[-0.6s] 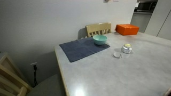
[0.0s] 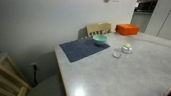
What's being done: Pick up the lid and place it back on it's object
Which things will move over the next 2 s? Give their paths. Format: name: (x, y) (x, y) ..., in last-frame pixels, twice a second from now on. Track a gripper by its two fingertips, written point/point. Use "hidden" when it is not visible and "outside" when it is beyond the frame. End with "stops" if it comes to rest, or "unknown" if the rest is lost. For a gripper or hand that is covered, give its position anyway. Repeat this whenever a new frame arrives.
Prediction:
gripper: outside outside outside (159, 26)/(155, 31) (146, 37)/(143, 42)

